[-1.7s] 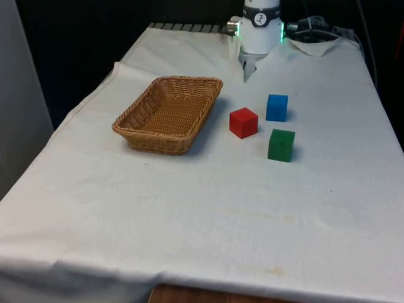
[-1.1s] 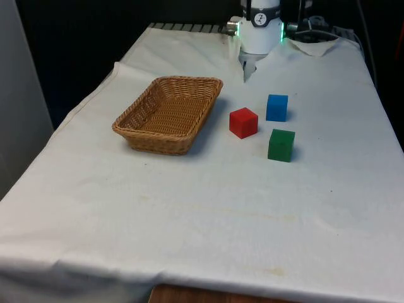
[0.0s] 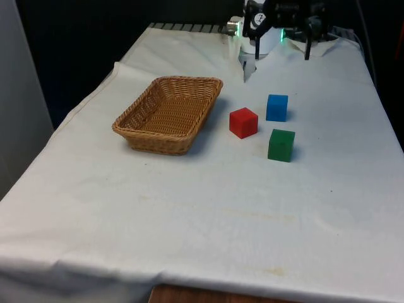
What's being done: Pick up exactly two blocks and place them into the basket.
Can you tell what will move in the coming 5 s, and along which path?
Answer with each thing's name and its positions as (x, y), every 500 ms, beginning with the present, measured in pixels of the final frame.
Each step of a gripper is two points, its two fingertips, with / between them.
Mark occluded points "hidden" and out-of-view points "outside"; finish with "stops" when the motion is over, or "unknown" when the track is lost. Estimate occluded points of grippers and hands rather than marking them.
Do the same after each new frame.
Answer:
green block: (282, 145) (282, 145) (282, 145) (282, 145) (282, 145) (282, 145) (285, 146) (288, 141) (286, 129) (274, 113) (255, 98)
black two-finger gripper: (257, 59)/(307, 59) (260, 80)/(309, 80) (263, 100)/(311, 100) (266, 121)/(312, 121) (267, 140)/(313, 142) (266, 146)/(311, 150) (271, 150)/(305, 153) (275, 147)/(302, 149) (272, 136)/(300, 138) (259, 120)/(288, 122) (240, 104)/(269, 108)

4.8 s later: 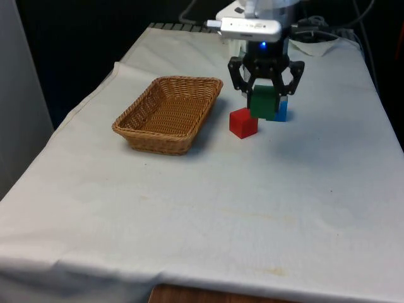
green block: (263, 102) (242, 92) (221, 82) (201, 77) (190, 91) (180, 103) (179, 108) (177, 112) (172, 124) stops
black two-finger gripper: (249, 109)/(277, 112) (228, 98)/(256, 101) (206, 88)/(234, 91) (187, 82)/(215, 85) (175, 97)/(202, 99) (166, 109)/(192, 111) (165, 113)/(191, 116) (164, 118)/(190, 121) (157, 114)/(196, 118) (164, 99)/(206, 102) (179, 71)/(222, 72)

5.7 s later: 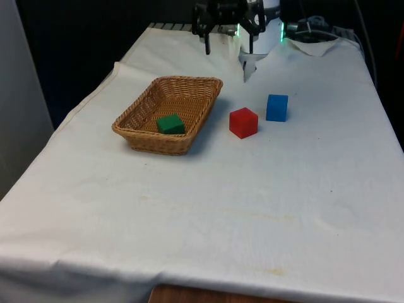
black two-finger gripper: (208, 54)/(251, 53) (227, 59)/(270, 60) (238, 71)/(280, 73) (241, 85)/(282, 88) (242, 95)/(282, 99) (240, 108)/(279, 115) (240, 109)/(279, 116) (240, 107)/(280, 114) (238, 106)/(278, 112) (233, 110)/(272, 116) (232, 117)/(270, 126)

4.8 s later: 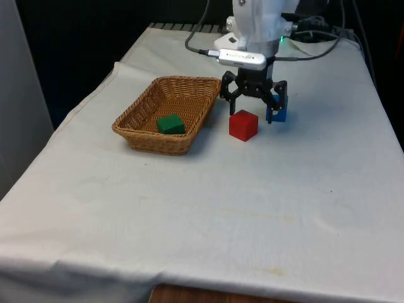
red block: (244, 126) (245, 127) (248, 124) (240, 109) (228, 91) (212, 81) (192, 83) (186, 97) (188, 110) stops
black two-finger gripper: (232, 115)/(270, 123) (234, 121)/(268, 130) (237, 120)/(260, 128) (228, 104)/(252, 112) (217, 85)/(241, 94) (201, 76)/(225, 84) (181, 78)/(205, 86) (176, 92)/(199, 99) (170, 105)/(206, 110) (165, 100)/(202, 106) (163, 84)/(200, 89)

